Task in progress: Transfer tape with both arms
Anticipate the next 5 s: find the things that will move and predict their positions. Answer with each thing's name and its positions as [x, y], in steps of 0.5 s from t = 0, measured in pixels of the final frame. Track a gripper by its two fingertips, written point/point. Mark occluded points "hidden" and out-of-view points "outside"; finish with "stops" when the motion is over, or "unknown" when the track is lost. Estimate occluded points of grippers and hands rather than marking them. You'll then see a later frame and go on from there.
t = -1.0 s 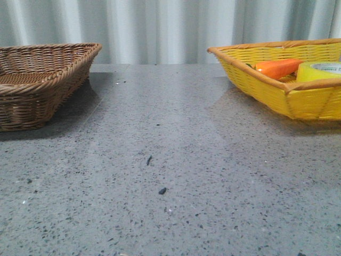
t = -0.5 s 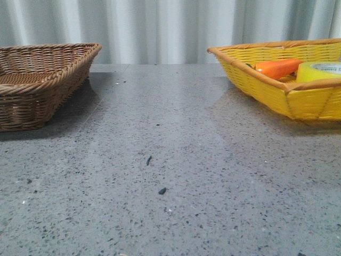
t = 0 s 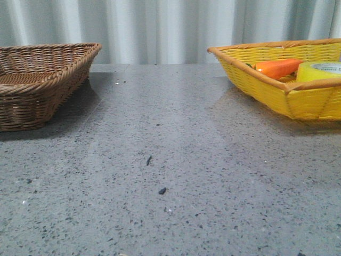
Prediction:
yellow tape roll: [329, 82] [329, 82] [329, 82] [329, 82] [329, 82] [329, 82] [329, 82] [328, 82] hidden [171, 68] [155, 94]
right gripper: outside outside outside outside outside outside [297, 42]/[335, 50] [293, 78]/[321, 69] outside [136, 65]/[157, 55] outside

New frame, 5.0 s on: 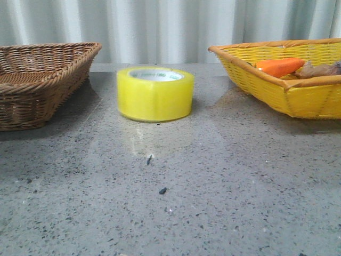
yellow tape roll: [155, 94] [153, 98] [153, 98] [153, 98] [156, 54] hidden [2, 64] [1, 79] stops
left gripper: outside outside [123, 59]/[150, 57] [120, 85]/[147, 85] [121, 42]/[139, 41] outside outside outside outside outside outside

